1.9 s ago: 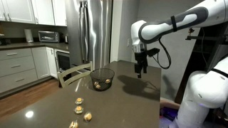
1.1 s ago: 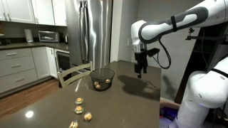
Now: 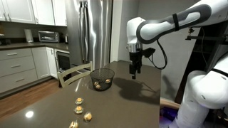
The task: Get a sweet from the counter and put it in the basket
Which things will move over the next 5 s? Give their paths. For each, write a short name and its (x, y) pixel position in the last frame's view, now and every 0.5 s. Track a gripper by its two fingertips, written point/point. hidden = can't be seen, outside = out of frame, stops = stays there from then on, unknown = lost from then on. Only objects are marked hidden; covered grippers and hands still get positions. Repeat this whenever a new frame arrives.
gripper: (139, 73)/(134, 79) (127, 72)/(122, 77) (116, 76)/(110, 81) (110, 83)/(106, 91) (106, 91)/(104, 102) (105, 101)/(104, 115) (98, 101)/(97, 116) (93, 102)/(91, 117) (91, 105)/(89, 122) (91, 108)/(91, 125) (88, 109)/(88, 125)

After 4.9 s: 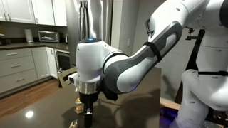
wrapped yellow sweet: hidden (88, 117) (89, 118) (93, 110) (98, 103) (101, 95) (103, 88) (106, 82) (107, 75) (105, 72) (102, 80)
gripper: (89, 108)/(88, 126) (87, 111)/(86, 122) (87, 113)/(87, 118) (89, 110)/(89, 111) (95, 102)/(95, 103) (97, 91)/(97, 92) (100, 84)/(100, 85) (103, 80)/(103, 81) (104, 72)/(104, 73) (102, 68)/(102, 69) (104, 68)/(103, 70)

